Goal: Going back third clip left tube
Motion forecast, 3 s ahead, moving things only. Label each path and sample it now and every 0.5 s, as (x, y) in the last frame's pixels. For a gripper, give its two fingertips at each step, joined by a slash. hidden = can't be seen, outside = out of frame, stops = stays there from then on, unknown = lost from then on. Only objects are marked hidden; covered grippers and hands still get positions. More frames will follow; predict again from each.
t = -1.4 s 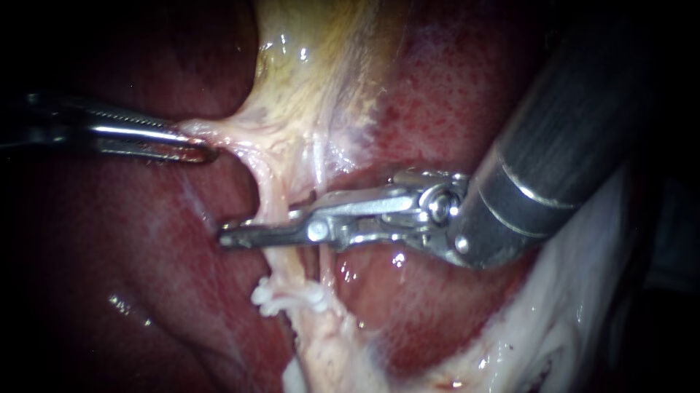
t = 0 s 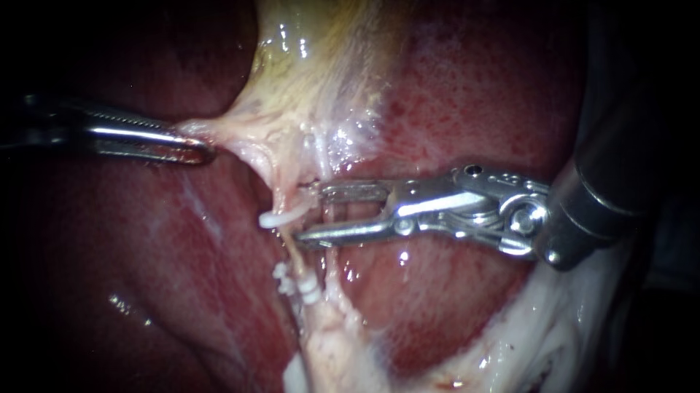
left gripper: (208, 144)/(212, 156) (210, 145)/(215, 157) (213, 146)/(217, 158) (212, 147)/(217, 159) (211, 147)/(215, 159) (211, 147)/(215, 159) (224, 153)/(227, 165)
right gripper: (301, 187)/(295, 237) (256, 207)/(246, 259) (242, 208)/(230, 257) (257, 206)/(246, 253) (319, 200)/(312, 259) (389, 198)/(387, 268) (418, 191)/(418, 262)

